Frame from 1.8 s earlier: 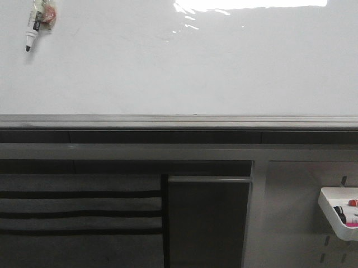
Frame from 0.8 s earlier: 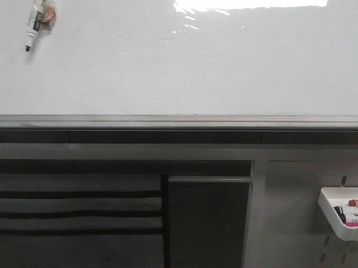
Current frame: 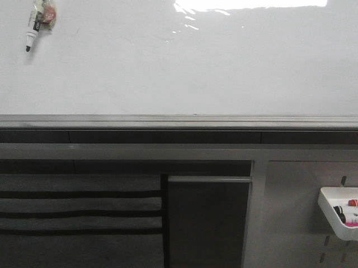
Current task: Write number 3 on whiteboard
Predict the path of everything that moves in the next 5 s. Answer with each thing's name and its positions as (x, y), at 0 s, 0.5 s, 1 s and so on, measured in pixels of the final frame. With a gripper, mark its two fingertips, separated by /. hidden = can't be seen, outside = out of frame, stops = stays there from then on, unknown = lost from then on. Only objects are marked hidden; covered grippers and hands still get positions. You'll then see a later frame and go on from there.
white marker with taped red magnet: (39, 17) (39, 17) (39, 17) (39, 17) (39, 17) (39, 17) (39, 17) (35, 16) (30, 16) (51, 20) (89, 28)
left gripper: outside outside outside outside outside outside (59, 32)/(51, 3) (54, 35)/(47, 8) (37, 33)/(30, 6) (47, 44)/(41, 8) (75, 62)/(69, 13)

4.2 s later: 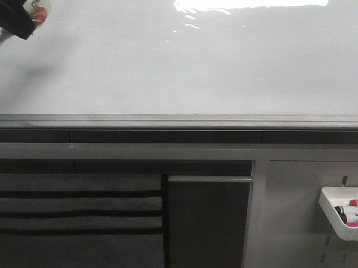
white marker with taped red magnet: (28, 16) (66, 23) (105, 31) (121, 34) (129, 38) (187, 43) (313, 3) (269, 3) (218, 5) (198, 5) (203, 13)
left gripper: (30, 32)/(23, 6) (58, 51)/(52, 10) (87, 70)/(81, 15) (96, 79)/(91, 18) (93, 69)/(88, 16) (87, 23)/(81, 0) outside outside (6, 37)/(0, 22) (13, 56)/(0, 39) outside
right gripper: outside outside (154, 3)/(182, 0) (157, 6)/(181, 0) (166, 14)/(183, 3) (182, 25)/(201, 14) outside outside outside outside outside

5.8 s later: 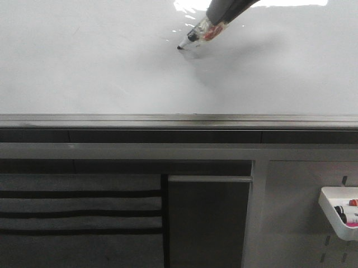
white marker with taped red magnet: (211, 27) (221, 39) (223, 54) (210, 70) (242, 48) (197, 26) (185, 21) (185, 20) (187, 20) (160, 16) (44, 21)
left gripper: outside outside outside outside outside (83, 33)/(73, 0) (124, 49)/(115, 6) (166, 62)/(157, 11) (165, 54)/(157, 12) (143, 48)/(137, 14) (43, 50)/(46, 14)
right gripper: (211, 20)/(225, 20) (221, 31)/(235, 31) (224, 46)/(237, 46) (212, 62)/(226, 61) (256, 37)/(270, 33) (223, 18)/(235, 12) (214, 13)/(226, 7) (216, 12)/(227, 6) (217, 14)/(228, 4) (217, 21)/(229, 0) outside

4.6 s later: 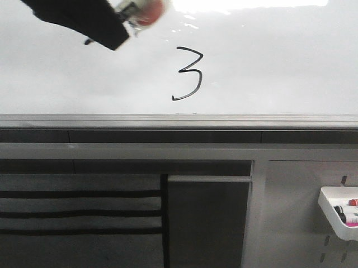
white marker with taped red magnet: (137, 11) (21, 23) (28, 38) (28, 40) stops
left gripper: (121, 42)/(116, 14) (23, 51)/(28, 13) (31, 68)/(39, 36) outside outside outside outside outside outside outside outside

